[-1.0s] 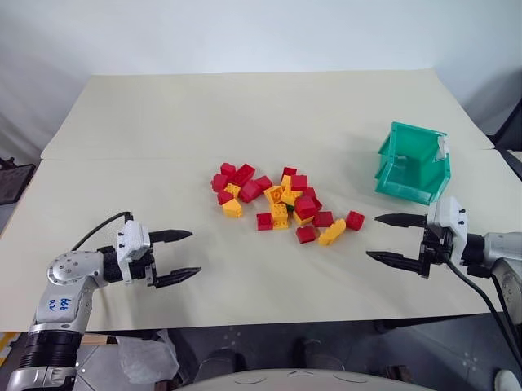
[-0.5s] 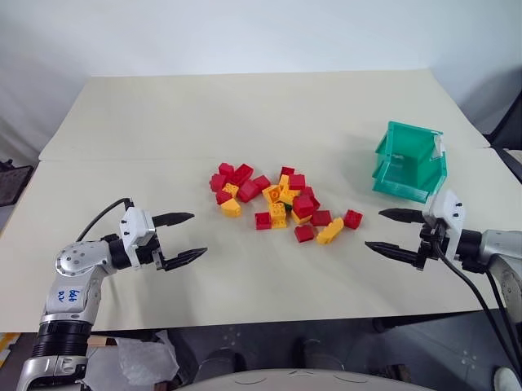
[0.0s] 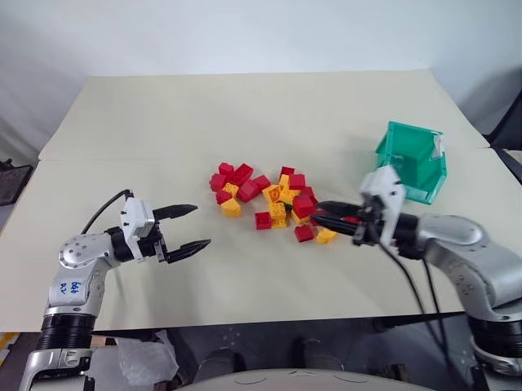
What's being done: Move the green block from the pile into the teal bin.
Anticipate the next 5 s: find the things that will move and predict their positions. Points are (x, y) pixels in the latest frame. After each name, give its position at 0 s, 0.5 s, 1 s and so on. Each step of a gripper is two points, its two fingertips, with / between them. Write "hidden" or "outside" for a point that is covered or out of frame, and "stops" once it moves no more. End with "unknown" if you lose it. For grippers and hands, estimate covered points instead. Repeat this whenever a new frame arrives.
green block: (289, 204) hidden (285, 197) (288, 197) (288, 197) (288, 197) (287, 197) (286, 198) (286, 199) (294, 178) hidden
red square block: (297, 182) (296, 181) hidden (359, 185) hidden hidden hidden (356, 184) (356, 184) (359, 184) (360, 184)
long yellow block: (285, 183) (285, 183) (292, 174) (297, 172) (298, 172) (298, 171) hidden hidden hidden (299, 169) (298, 168)
yellow square block: (290, 195) (288, 194) (283, 186) (284, 183) stops
left gripper: (198, 207)/(211, 240) (203, 208)/(214, 245) (205, 206)/(216, 244) (207, 204)/(219, 241) (206, 201)/(219, 237) (209, 199)/(220, 237) (209, 200)/(221, 238) (210, 201)/(221, 239) (210, 201)/(222, 239) (210, 200)/(223, 238) (232, 181)/(244, 219)
right gripper: (315, 205)/(310, 217) (285, 197)/(286, 202) (293, 179)/(295, 182) (285, 196)/(286, 199) (307, 204)/(308, 207) (295, 185)/(295, 201) (293, 189)/(293, 206) (289, 189)/(289, 209) (285, 190)/(287, 210) (297, 169)/(293, 188) (354, 144)/(347, 165)

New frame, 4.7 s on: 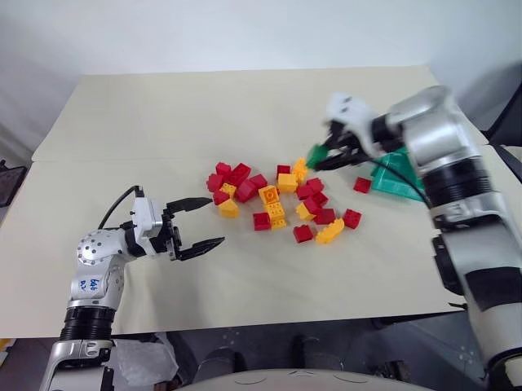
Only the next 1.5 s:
green block: (316, 156) hidden (401, 152) (402, 156)
left gripper: (213, 200)/(225, 238) (248, 165)/(261, 203) (257, 159)/(271, 195) (221, 188)/(236, 221)
right gripper: (322, 147)/(314, 168) (382, 142)/(375, 163) (419, 137)/(405, 158) (400, 179)/(385, 206)

